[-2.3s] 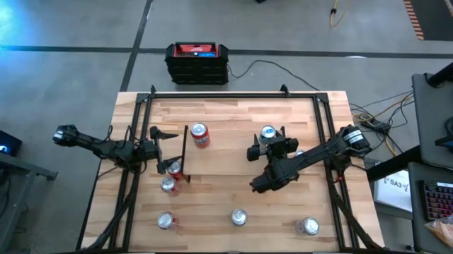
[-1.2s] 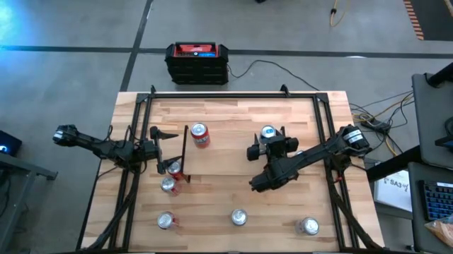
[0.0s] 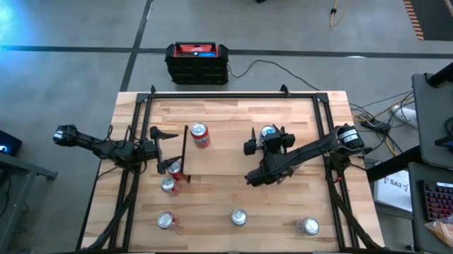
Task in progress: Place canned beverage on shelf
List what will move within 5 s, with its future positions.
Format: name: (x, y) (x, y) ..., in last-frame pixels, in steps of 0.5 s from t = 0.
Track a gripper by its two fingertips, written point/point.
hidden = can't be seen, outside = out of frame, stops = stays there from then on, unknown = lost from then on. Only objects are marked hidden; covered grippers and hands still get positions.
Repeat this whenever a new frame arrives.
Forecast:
robot's right gripper: (252, 128)/(271, 125) (254, 127)/(270, 125) (257, 127)/(266, 126) (258, 127)/(268, 126) (261, 124)/(271, 123) (262, 123)/(272, 122) (261, 126)/(273, 125) (261, 130)/(273, 129) (260, 136)/(277, 134) (269, 158)/(288, 156) (278, 169)/(297, 167)

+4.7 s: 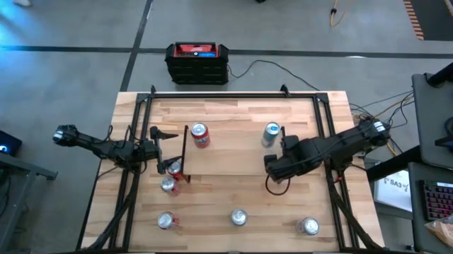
robot's right gripper: (272, 163)/(291, 161) (284, 167)/(303, 166) (291, 160)/(310, 160) (290, 158)/(308, 157) (289, 157)/(307, 157) (287, 157)/(305, 158) (288, 156)/(303, 158) (290, 156)/(300, 158) (289, 163)/(300, 165) (290, 179)/(301, 181) (287, 194)/(298, 195)

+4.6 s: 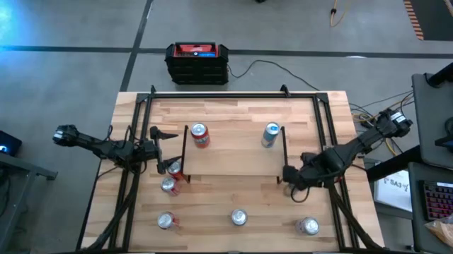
slim silver and blue can: hidden hidden hidden hidden (274, 192) (270, 181) (269, 172) (271, 168) (272, 164) stops
robot's right gripper: (290, 183)/(300, 185) (285, 195)/(297, 195) (272, 198)/(284, 196) (268, 201)/(280, 197) (271, 196)/(283, 192) (273, 181)/(284, 177) (269, 166)/(280, 162) (273, 164)/(284, 160) (273, 163)/(284, 160) stops

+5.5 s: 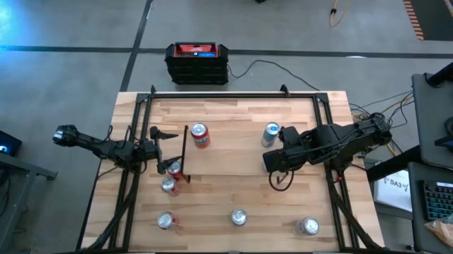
robot's right gripper: (269, 160)/(280, 157) (264, 161)/(275, 157) (263, 161)/(274, 157) (259, 164)/(276, 157) (258, 164)/(276, 157) (258, 168)/(276, 162) (256, 170)/(274, 166) (253, 171)/(271, 167) (254, 173)/(272, 169) (254, 170)/(272, 166) (254, 176)/(272, 172)

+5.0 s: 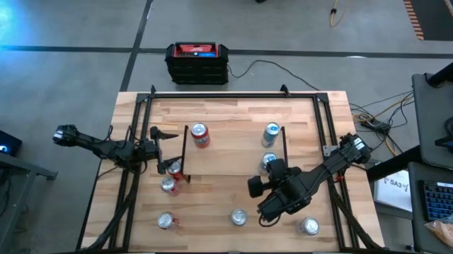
robot's right gripper: (254, 176)/(272, 172) (253, 171)/(271, 167) (254, 169)/(270, 166) (258, 168)/(267, 167) (258, 169)/(267, 168) (256, 169)/(269, 167) (254, 165)/(267, 162) (254, 159)/(267, 155) (254, 157)/(267, 155) (256, 158)/(267, 157) (257, 161)/(269, 160)

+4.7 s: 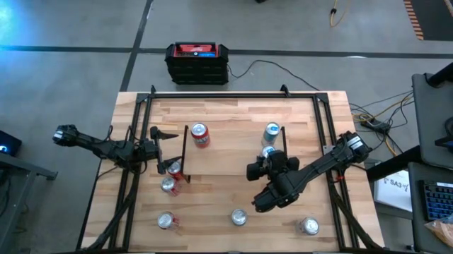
robot's right gripper: (256, 159)/(268, 158) (258, 162)/(269, 160) (260, 163)/(272, 160) (265, 160)/(276, 158) (263, 160)/(274, 158) (263, 160)/(275, 158) (262, 160)/(274, 158) (261, 162)/(276, 159) (262, 172)/(279, 170) (265, 178)/(282, 177) (269, 183)/(286, 180)

